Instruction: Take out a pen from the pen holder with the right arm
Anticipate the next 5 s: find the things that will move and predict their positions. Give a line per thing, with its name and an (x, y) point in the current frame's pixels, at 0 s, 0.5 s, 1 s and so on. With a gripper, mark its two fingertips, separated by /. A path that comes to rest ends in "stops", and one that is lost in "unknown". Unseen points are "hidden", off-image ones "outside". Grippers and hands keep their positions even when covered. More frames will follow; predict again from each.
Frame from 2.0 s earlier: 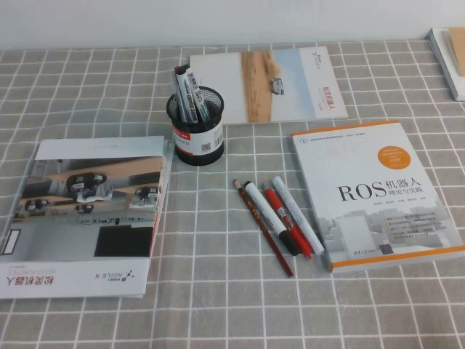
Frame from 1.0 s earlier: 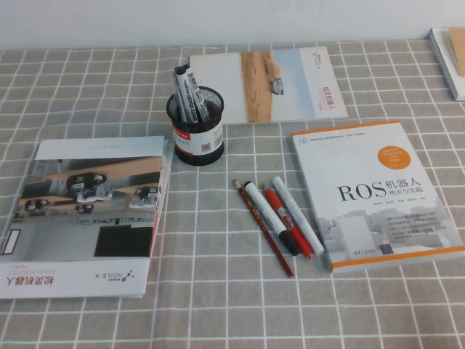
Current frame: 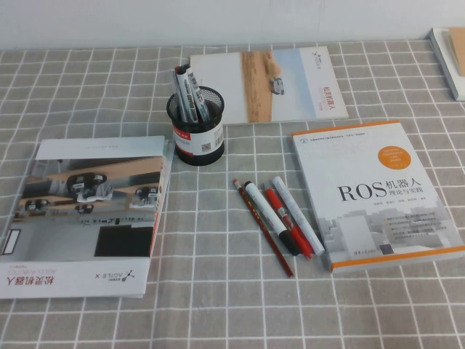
black robot gripper: outside outside outside (301, 216)/(303, 208) (192, 165)/(197, 158) (169, 119)/(190, 110) (158, 102)/(201, 84) (161, 94)/(208, 77) (167, 90)/(212, 77) (168, 92)/(212, 80) (171, 93)/(213, 82)

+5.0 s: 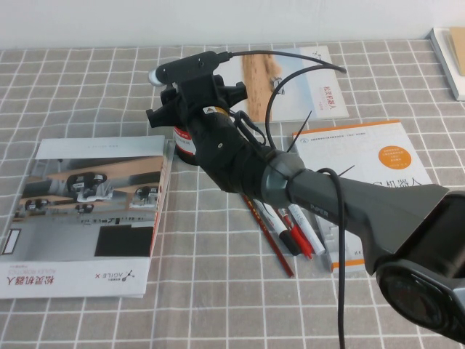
white marker with black cap: hidden hidden hidden hidden hidden hidden hidden hidden hidden (93, 121) (192, 215)
black robot gripper: (171, 93)/(213, 82) (182, 90)/(199, 86) (185, 89)/(195, 87) (184, 89)/(194, 87) (183, 87)/(193, 84) (181, 84)/(192, 80) (177, 78)/(187, 74) (166, 51)/(176, 47) (151, 0)/(161, 0) (61, 67)/(76, 49) (164, 169)/(176, 163)

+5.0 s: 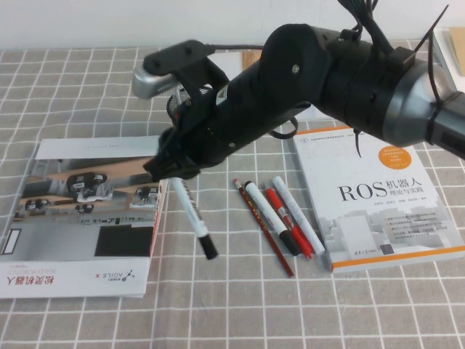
white marker with black cap: (192, 215) (241, 229) (253, 242) (248, 238) (243, 240) (235, 243) stops
black robot gripper: (164, 169)/(176, 163) (212, 191)/(228, 186) (227, 209)/(242, 203) (222, 208)/(239, 201) (219, 209)/(243, 198) (225, 189)/(251, 183) (325, 234)/(331, 215) (409, 279)/(416, 269) (412, 281)/(418, 270) outside outside

